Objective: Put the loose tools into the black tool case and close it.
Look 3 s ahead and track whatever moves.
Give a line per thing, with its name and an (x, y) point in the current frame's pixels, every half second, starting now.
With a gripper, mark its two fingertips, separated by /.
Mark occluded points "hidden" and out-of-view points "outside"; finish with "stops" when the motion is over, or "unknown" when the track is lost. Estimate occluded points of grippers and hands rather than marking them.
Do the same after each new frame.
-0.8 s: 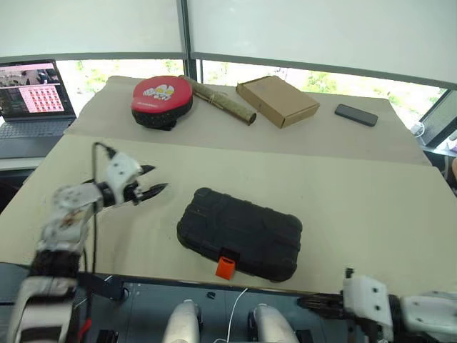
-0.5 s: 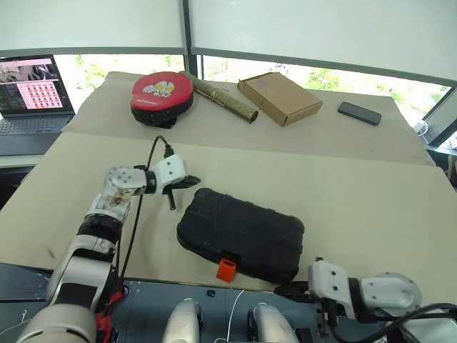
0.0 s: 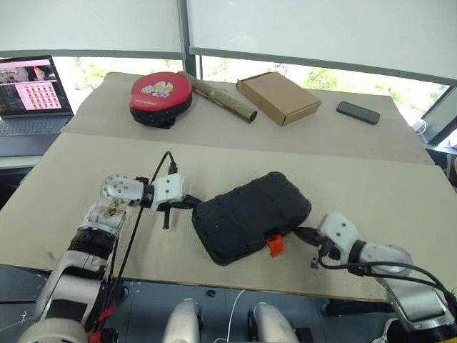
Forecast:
black tool case with orange latch: (251, 218) (251, 218) (251, 218) (251, 218) (246, 214) (246, 212) (236, 212)
left gripper: (202, 204)/(202, 202) (226, 198)/(224, 195) (243, 209)/(241, 206) (248, 218)/(246, 214) (251, 217)/(249, 213) (252, 218)/(251, 214) (181, 224)/(182, 202)
right gripper: (293, 231)/(293, 228) (297, 244)/(298, 241) (286, 252)/(287, 250) (271, 251)/(272, 249) (268, 242)/(269, 239) (271, 225)/(273, 222) (316, 242)/(321, 217)

